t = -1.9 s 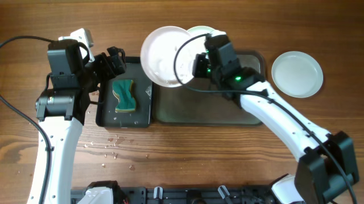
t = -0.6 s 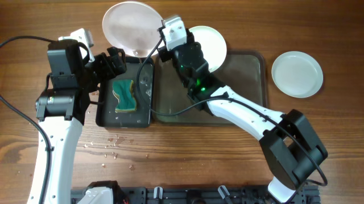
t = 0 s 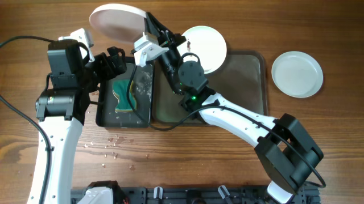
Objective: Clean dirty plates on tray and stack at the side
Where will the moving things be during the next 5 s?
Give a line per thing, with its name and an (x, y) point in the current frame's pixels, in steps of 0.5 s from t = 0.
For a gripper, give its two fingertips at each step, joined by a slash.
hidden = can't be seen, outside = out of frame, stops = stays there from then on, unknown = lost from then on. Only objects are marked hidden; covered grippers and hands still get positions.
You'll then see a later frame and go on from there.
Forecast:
pale pink plate: (119, 24) (119, 31) (133, 56) (167, 37) (233, 32) (292, 57) (299, 71) stops
robot's right gripper: (147, 13)/(147, 13) (147, 22)/(147, 22) (159, 47)/(159, 47) (197, 33)/(198, 33) (262, 37)/(262, 37) (322, 77)/(322, 77) (316, 91)/(316, 92) (306, 83)/(315, 95) (248, 66)/(261, 71) (221, 47)/(236, 48) (220, 55)/(229, 57)

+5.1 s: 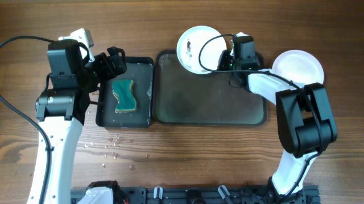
white plate: (201, 50) (201, 50) (202, 62) (203, 75) (204, 85) stops
green and yellow sponge: (124, 95) (124, 95) (124, 95) (124, 95) (124, 95) (124, 95) (124, 95) (124, 95) (124, 96) (125, 97) (117, 75)
robot's left gripper: (95, 62)/(123, 53) (95, 62)/(123, 53) (95, 62)/(123, 53) (95, 62)/(123, 53) (95, 62)/(123, 53) (107, 63)/(122, 58) (117, 96)/(133, 89) (116, 99)/(131, 94) (123, 100)/(132, 97) (127, 100)/(128, 100) (123, 82)/(123, 82)
robot's right gripper: (222, 56)/(227, 57) (223, 57)/(226, 58) (224, 61)/(225, 61) (231, 85)/(231, 85) (223, 86)/(230, 88) (222, 82)/(233, 85) (222, 82)/(233, 85) (222, 82)/(233, 85) (222, 82)/(233, 85) (222, 82)/(233, 85) (216, 81)/(239, 87)

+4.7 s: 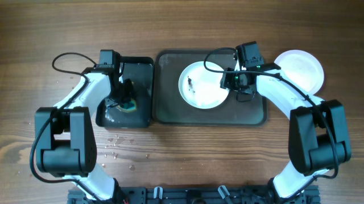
green and yellow sponge: (125, 97) (112, 60) (103, 43) (103, 45) (112, 63) (117, 73) (118, 74) (118, 75) (118, 75) (118, 73) (118, 67)
robot's left gripper: (128, 99)/(128, 99) (113, 60)/(113, 60) (101, 44)/(101, 44) (102, 47)/(102, 47) (112, 71)/(112, 71) (119, 79)/(119, 79) (119, 78)/(119, 78) (119, 78)/(119, 78) (119, 78)/(119, 78) (118, 75)/(119, 75) (118, 69)/(118, 69)
robot's right gripper: (221, 82)/(234, 86) (216, 80)/(239, 86) (216, 79)/(239, 85) (215, 76)/(239, 82) (217, 74)/(240, 80) (217, 73)/(240, 79) (226, 77)/(232, 79) (229, 82)/(231, 83) (227, 84)/(229, 84) (225, 91)/(225, 91) (225, 87)/(227, 88)

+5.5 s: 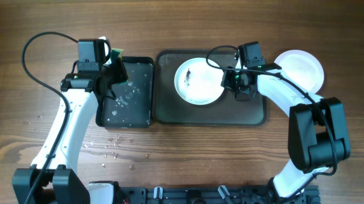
white plate: (199, 81) (194, 80) (191, 82) (189, 85) (188, 88) (188, 88) (188, 89) (188, 90) (188, 90) (194, 94) (200, 98)
green and yellow sponge: (118, 67) (118, 64) (144, 63) (158, 68) (172, 73) (172, 78) (176, 78) (181, 72) (181, 73) (187, 77) (195, 80)
robot's left gripper: (118, 69)/(118, 69) (120, 65)/(120, 65) (145, 67)/(145, 67) (170, 72)/(170, 72) (173, 75)/(173, 75) (174, 81)/(174, 81) (184, 86)/(184, 86) (191, 80)/(191, 80) (180, 75)/(181, 75) (188, 79)/(188, 79) (199, 83)/(199, 83)
robot's right gripper: (224, 83)/(224, 83) (219, 83)/(219, 83) (216, 86)/(216, 86) (214, 89)/(215, 89) (213, 90)/(213, 90) (213, 90)/(213, 90) (213, 90)/(214, 90) (213, 90)/(213, 90) (213, 90)/(213, 90) (212, 90)/(212, 90) (208, 89)/(216, 89)

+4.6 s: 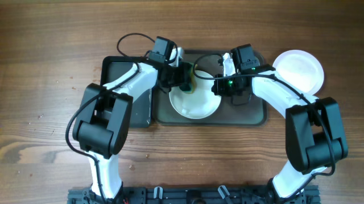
white plate: (195, 95) (201, 99) (201, 98) (201, 98) (200, 97) (196, 96) (193, 95) stops
green and yellow sponge: (188, 78) (197, 80) (186, 68) (185, 69) (185, 71) (185, 74) (185, 78) (189, 78) (196, 75) (187, 74) (199, 80)
robot's left gripper: (191, 81)/(191, 81) (197, 82)/(197, 82) (188, 71)/(188, 71) (188, 71)/(188, 71) (188, 72)/(188, 72) (179, 79)/(180, 79) (183, 81)/(183, 81) (205, 93)/(205, 93) (198, 79)/(198, 79) (186, 77)/(187, 77) (204, 83)/(204, 83)
robot's right gripper: (212, 90)/(212, 90) (208, 90)/(218, 91) (226, 89)/(239, 91) (226, 102)/(231, 104) (220, 100)/(221, 100) (215, 100)/(215, 100) stops

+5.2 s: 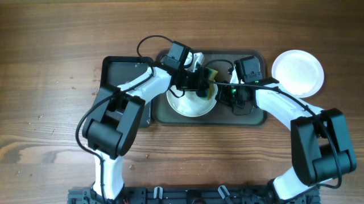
white plate: (192, 93) (192, 93) (192, 93) (192, 93) (192, 92) (192, 92) (192, 92) (189, 92) (186, 85) (182, 79) (179, 72)
green and yellow sponge: (207, 84) (189, 90) (193, 93) (167, 80) (133, 79) (130, 91) stops
robot's left gripper: (209, 87)/(209, 87) (187, 88)/(188, 88) (201, 97)/(201, 97) (169, 70)/(169, 70) (129, 81)/(129, 81) (130, 95)/(132, 94) (118, 88)/(139, 82) (95, 46)/(125, 39) (95, 58)/(125, 51) (97, 69)/(127, 62) (97, 69)/(127, 62)
robot's right gripper: (216, 98)/(216, 98) (216, 98)/(216, 98) (216, 98)/(216, 98) (214, 97)/(218, 99) (215, 97)/(220, 99) (215, 96)/(221, 99) (216, 96)/(221, 98) (212, 98)/(212, 98) (209, 94)/(215, 97) (211, 95)/(211, 95) (204, 74)/(204, 74)

